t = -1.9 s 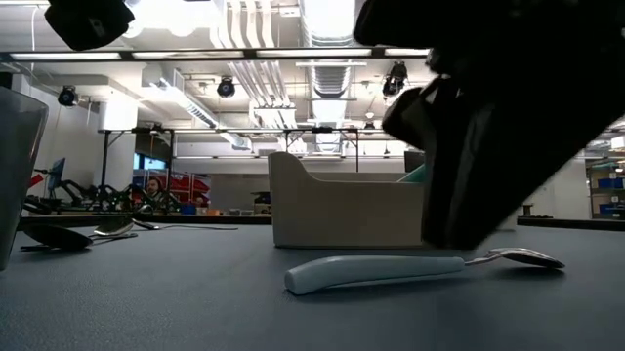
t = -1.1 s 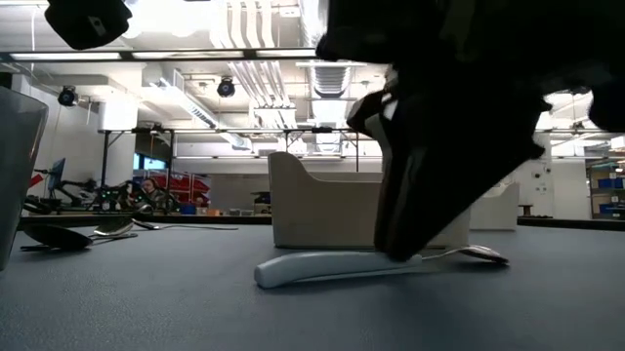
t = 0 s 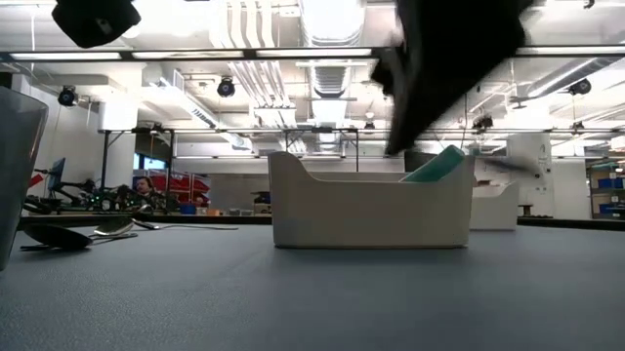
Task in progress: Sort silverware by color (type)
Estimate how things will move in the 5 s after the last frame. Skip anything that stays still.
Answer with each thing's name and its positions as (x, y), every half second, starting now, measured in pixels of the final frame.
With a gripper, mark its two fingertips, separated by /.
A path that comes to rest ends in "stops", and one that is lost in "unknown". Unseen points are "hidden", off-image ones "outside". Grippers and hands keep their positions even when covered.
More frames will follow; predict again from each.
spoon with light blue handle: (461, 159) (415, 127) hidden hidden hidden hidden hidden hidden hidden hidden hidden
slender metal utensil: (185, 226) (185, 226) (185, 226) (185, 226) (185, 226) (184, 225) (183, 222) (182, 219) (152, 127) (55, 38) hidden
robot's left gripper: (138, 17)/(131, 2) (176, 42)/(174, 32) (205, 55)/(208, 47) (189, 118)/(194, 114) (182, 185)/(184, 185) (191, 218)/(192, 218) (181, 235)/(183, 236) (184, 221)/(184, 221) (202, 136)/(202, 136) outside outside
robot's right gripper: (390, 162)/(389, 163) (411, 113)/(411, 113) (460, 180)/(460, 179) (450, 184)/(454, 182) (438, 172)/(442, 170) (434, 169)/(439, 167) (431, 167)/(436, 166) (430, 167)/(435, 166) (430, 167)/(435, 166) (430, 167)/(434, 165) (416, 163)/(421, 163)

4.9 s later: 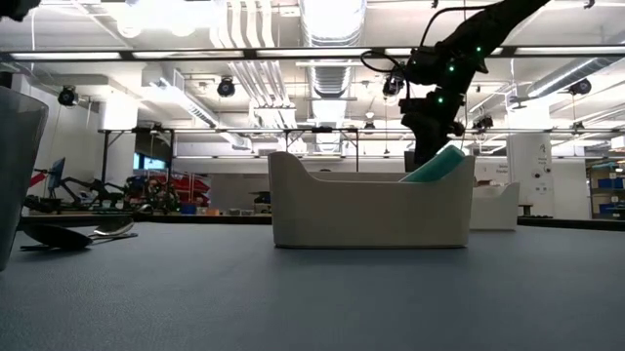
shiny silver spoon: (84, 236) (84, 236) (84, 236) (84, 236) (92, 236) (120, 211) (184, 162) (242, 131) (267, 121) (270, 124) (272, 123)
robot's left gripper: outside outside (59, 154)/(73, 150) (93, 217)/(106, 217) (81, 252)/(88, 254) (110, 225)/(110, 225) (204, 147)/(205, 147) (259, 117)/(259, 117) (268, 119)/(268, 119) (269, 124)/(269, 124) (273, 121)/(273, 121)
robot's right gripper: (416, 163)/(420, 163) (418, 164)/(422, 163) (417, 164)/(422, 163) (417, 164)/(422, 163) (418, 164)/(422, 163) (423, 168)/(427, 167) (388, 151)/(392, 155) (340, 113)/(344, 121) (307, 118)/(313, 130) (278, 130)/(285, 141) (273, 130)/(280, 139)

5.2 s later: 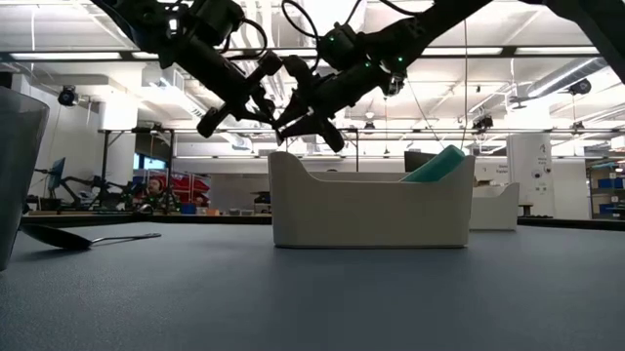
shiny silver spoon: (272, 122) (275, 122) (287, 127) (319, 133) (353, 130) (348, 122) (336, 116) (313, 113) (290, 111) (277, 101) (260, 79)
robot's left gripper: (275, 119)/(275, 119) (277, 117)/(277, 117) (281, 112)/(281, 112) (286, 104)/(287, 103) (289, 102)/(290, 101) (249, 112)/(250, 111) (204, 103)/(204, 100) (202, 55)/(195, 36) (177, 47)/(167, 28) (179, 50)/(170, 32) (236, 70)/(232, 59)
robot's right gripper: (274, 131)/(278, 137) (276, 135)/(276, 135) (290, 143)/(290, 143) (310, 148)/(310, 148) (380, 137)/(380, 137) (373, 124)/(373, 124) (366, 118)/(366, 118) (340, 105)/(340, 105) (311, 109)/(311, 109) (297, 99)/(297, 99) (289, 90)/(289, 90)

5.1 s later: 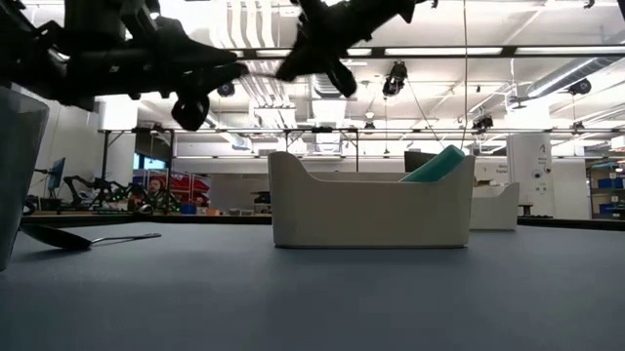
shiny silver spoon: (256, 74) (250, 42) (259, 48) (264, 51) (265, 50) (264, 45) (265, 40) (265, 43) (225, 27) (127, 8) hidden
robot's left gripper: (239, 69)/(236, 59) (256, 49)/(256, 44) (264, 71)/(267, 64) (264, 63)/(269, 51) (267, 52)/(271, 39) (268, 49)/(271, 38) (270, 43)/(270, 42) (269, 45)/(269, 45) (230, 35)/(230, 35) (17, 16)/(17, 16) outside
robot's right gripper: (279, 78)/(279, 78) (267, 49)/(267, 49) (280, 57)/(280, 57) (284, 64)/(284, 64) (283, 63)/(284, 63) (280, 57)/(280, 57) (280, 54)/(280, 54) (279, 51)/(281, 55) (304, 67)/(311, 79) (309, 76)/(315, 85) (328, 79)/(332, 86)

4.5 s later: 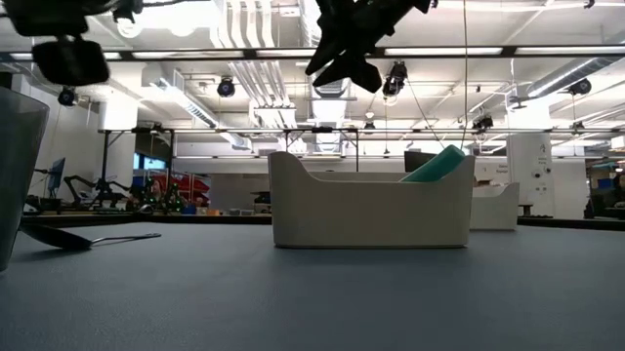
large dark metal spoon: (86, 238) (86, 238) (86, 238) (86, 238) (86, 238) (86, 238) (84, 238) (115, 214) hidden hidden hidden
robot's left gripper: (17, 16)/(17, 16) outside outside outside (75, 143)/(78, 135) (107, 221)/(118, 214) (105, 250)/(114, 247) (105, 246)/(105, 246) (176, 115)/(176, 115) outside outside
robot's right gripper: (309, 76)/(315, 85) (328, 79)/(332, 86) (368, 69)/(371, 77) (404, 84)/(405, 90) (399, 86)/(401, 91) (376, 84)/(379, 90) (376, 85)/(379, 90) (376, 85)/(379, 90) (376, 85)/(379, 90) (402, 86)/(404, 91) (456, 66)/(456, 73)

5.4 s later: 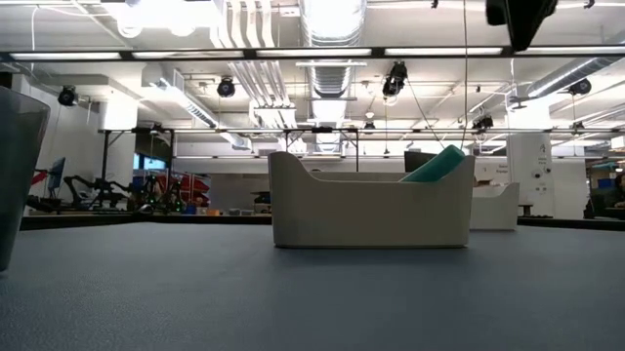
utensil with pale curved handle: hidden hidden hidden hidden hidden hidden hidden (577, 141) (480, 141) (457, 150) hidden
robot's left gripper: outside (108, 42)/(98, 27) (129, 88)/(124, 78) (173, 95)/(172, 87) (177, 97)/(176, 92) (180, 100)/(178, 94) (176, 103)/(175, 98) (183, 109)/(181, 105) (201, 108)/(202, 104) (216, 113)/(218, 109) (214, 115)/(215, 111)
robot's right gripper: (519, 42)/(518, 51) outside outside outside outside outside outside (560, 144)/(562, 145) (477, 139)/(478, 139) (451, 161)/(455, 161) (477, 142)/(488, 148)

